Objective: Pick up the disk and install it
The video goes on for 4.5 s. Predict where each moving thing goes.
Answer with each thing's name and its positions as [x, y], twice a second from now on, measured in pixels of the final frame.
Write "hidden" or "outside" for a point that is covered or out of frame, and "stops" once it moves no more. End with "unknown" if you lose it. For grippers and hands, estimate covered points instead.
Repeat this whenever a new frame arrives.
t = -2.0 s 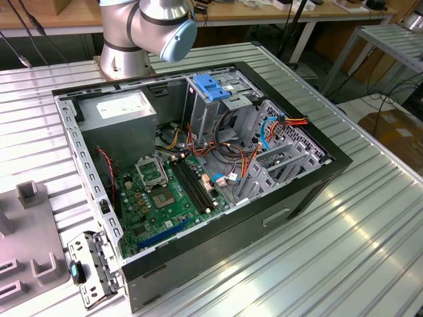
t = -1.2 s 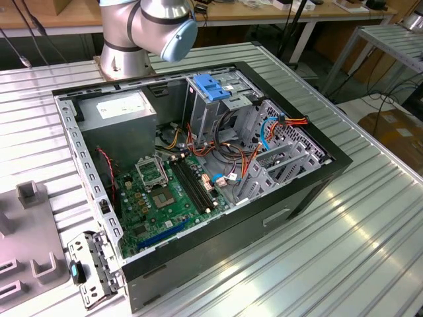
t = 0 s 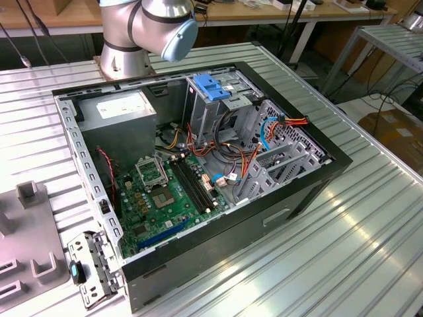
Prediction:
hard disk in blue caddy: hidden hidden hidden hidden [4, 104] [6, 96] [8, 88] [11, 80] [13, 73] [17, 69]

